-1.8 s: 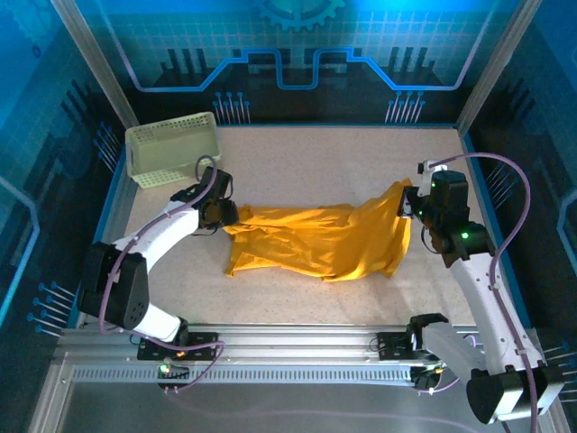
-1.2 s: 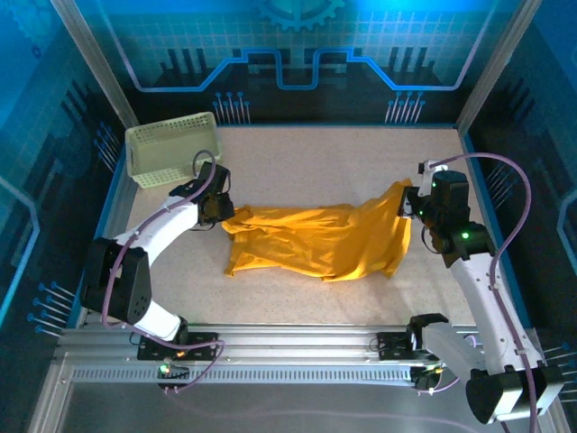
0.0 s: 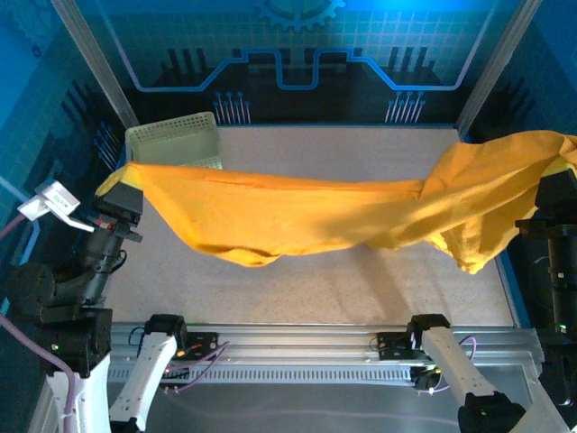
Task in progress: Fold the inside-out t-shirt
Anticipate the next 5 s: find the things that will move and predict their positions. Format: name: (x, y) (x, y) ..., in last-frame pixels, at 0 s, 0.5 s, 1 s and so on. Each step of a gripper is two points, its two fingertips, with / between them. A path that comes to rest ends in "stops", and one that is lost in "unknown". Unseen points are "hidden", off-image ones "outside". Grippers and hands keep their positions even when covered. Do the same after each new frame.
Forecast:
yellow t-shirt: (361, 207) (363, 156) (364, 104) (357, 126) (349, 205) (345, 240) (339, 236) (330, 226) (323, 220) (327, 228) (331, 237)
robot's left gripper: (132, 164)/(133, 164) (187, 129)/(187, 129) (179, 53)/(180, 52) (192, 100)/(192, 100) (188, 173)/(188, 173) (200, 231)/(200, 230) (149, 190)/(150, 190) (138, 131)/(139, 131) (206, 140)/(208, 138) (209, 150)/(230, 135) (252, 199)/(273, 191)
robot's right gripper: (570, 148)/(571, 148) (470, 72)/(471, 72) (496, 12)/(497, 12) (483, 77)/(485, 77) (479, 162)/(480, 162) (466, 229)/(467, 229) (547, 209)/(548, 210) outside (439, 111)/(441, 111) (417, 112)/(442, 121) (374, 199)/(392, 208)

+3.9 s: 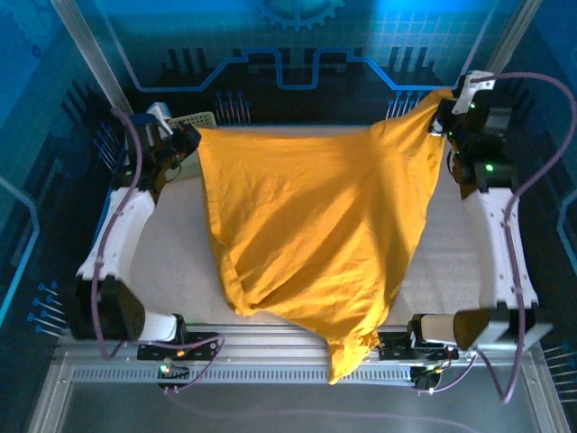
yellow t-shirt: (323, 218) (326, 227) (330, 235) (334, 244) (336, 232) (339, 221) (341, 215) (341, 215) (346, 214) (352, 213) (352, 213)
robot's left gripper: (196, 131)/(196, 131) (207, 151)/(227, 136) (252, 191)/(273, 183) (250, 201)/(270, 192) (256, 185)/(276, 173) (241, 194)/(272, 187) (255, 254)/(285, 261) (253, 258)/(281, 265) (232, 260)/(253, 262) (237, 259)/(257, 259) (243, 270)/(263, 269)
robot's right gripper: (448, 101)/(449, 101) (417, 105)/(441, 112) (377, 186)/(397, 195) (380, 184)/(397, 195) (387, 145)/(401, 156) (369, 173)/(388, 181) (344, 243)/(364, 247) (346, 248)/(366, 255) (365, 234)/(382, 245) (383, 228)/(401, 240) (376, 232)/(395, 241)

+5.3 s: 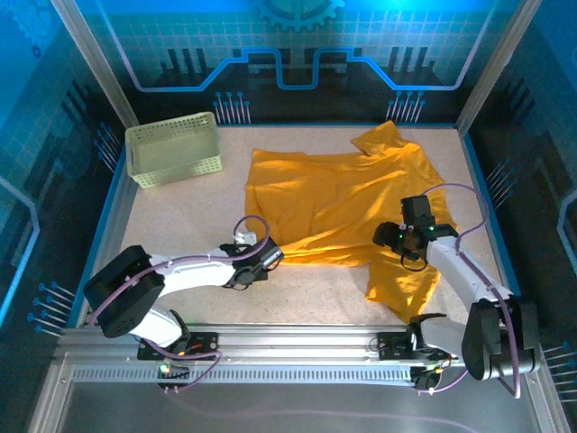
yellow t-shirt: (352, 213) (350, 212) (345, 199) (341, 186) (338, 185) (338, 183) (338, 184) (338, 184) (338, 184) (342, 192) (347, 203)
robot's left gripper: (246, 268)/(254, 267) (247, 247)/(248, 247) (239, 214)/(239, 214) (229, 206)/(229, 205) (226, 205)/(226, 205) (226, 208)/(227, 208) (225, 209)/(227, 208) (225, 208)/(227, 208) (225, 208)/(227, 207) (235, 206)/(235, 206) (250, 229)/(252, 229)
robot's right gripper: (380, 238)/(400, 247) (375, 230)/(394, 240) (368, 189)/(388, 196) (385, 258)/(401, 266) (376, 262)/(381, 264) (377, 223)/(390, 227) (387, 260)/(400, 266) (387, 249)/(401, 256) (389, 255)/(397, 259) (431, 231)/(432, 232) (480, 222)/(480, 223)

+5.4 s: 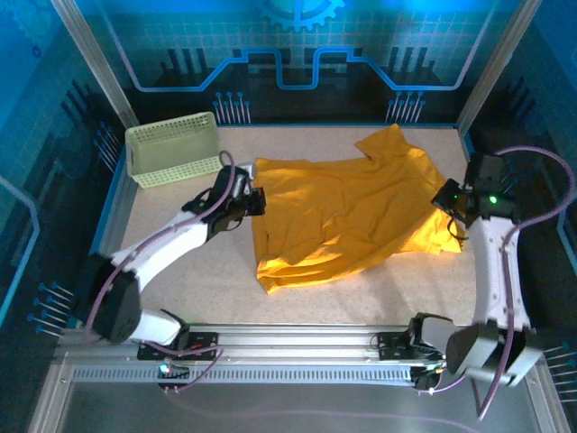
yellow t-shirt: (351, 211) (351, 211) (351, 211) (351, 211) (351, 211) (351, 211) (350, 210) (348, 207) (347, 223) (349, 168) (355, 130)
robot's left gripper: (262, 198)/(262, 198) (254, 262)/(263, 262) (254, 277)/(265, 276) (255, 280)/(264, 279) (261, 279)/(269, 278) (266, 279)/(268, 278) (254, 249)/(254, 249) (222, 236)/(222, 236) (228, 224)/(229, 224) (226, 112)/(226, 112) (205, 74)/(205, 74)
robot's right gripper: (447, 200)/(448, 201) (432, 204)/(433, 204) (430, 204)/(430, 204) (430, 204)/(430, 205) (429, 206)/(430, 206) (430, 206)/(430, 206) (449, 200)/(450, 200) (486, 218)/(487, 218) (453, 206)/(453, 206) (477, 100)/(478, 100) (527, 52)/(527, 52)

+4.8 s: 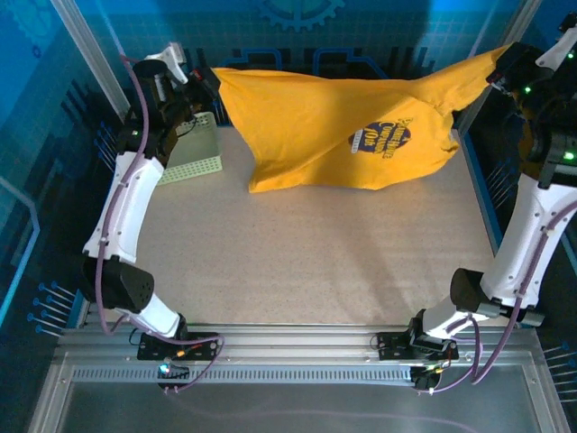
yellow t-shirt: (352, 125) (361, 137) (361, 191) (363, 132) (365, 72) (340, 149) (324, 200) (321, 210) (321, 207) (322, 201) (323, 195)
robot's left gripper: (215, 74)/(215, 74) (180, 72)/(180, 71) (198, 68)/(198, 68) (203, 37)/(203, 37) (191, 17)/(192, 17) (216, 143)/(216, 143) (208, 247)/(208, 247) (205, 263)/(205, 263) (215, 234)/(215, 234) (213, 211)/(214, 211) (215, 204)/(216, 204)
robot's right gripper: (510, 50)/(511, 51) (575, 75)/outside (550, 43)/(551, 44) (516, 14)/(516, 15) outside (437, 149)/(438, 149) (424, 243)/(425, 244) (430, 263)/(430, 264) (419, 230)/(420, 231) (413, 182)/(414, 182) (404, 166)/(404, 166)

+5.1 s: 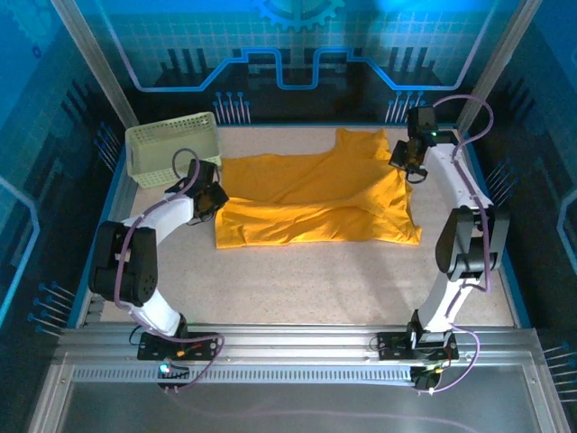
yellow t-shirt: (323, 194) (323, 194) (322, 195) (320, 197) (318, 198) (322, 200) (325, 201) (326, 202) (334, 223) stops
robot's left gripper: (216, 202)/(217, 201) (204, 205)/(220, 194) (228, 242)/(242, 234) (214, 245)/(229, 234) (217, 241)/(236, 231) (213, 244)/(232, 233) (220, 230)/(241, 219) (234, 233)/(255, 224) (231, 263)/(252, 252) (245, 198)/(266, 186) (237, 206)/(255, 194)
robot's right gripper: (403, 165)/(404, 165) (397, 174)/(416, 181) (382, 218)/(396, 227) (404, 225)/(416, 235) (386, 217)/(400, 225) (399, 230)/(412, 242) (401, 213)/(417, 225) (372, 219)/(387, 228) (400, 242)/(414, 256) (380, 168)/(397, 177) (380, 186)/(394, 195)

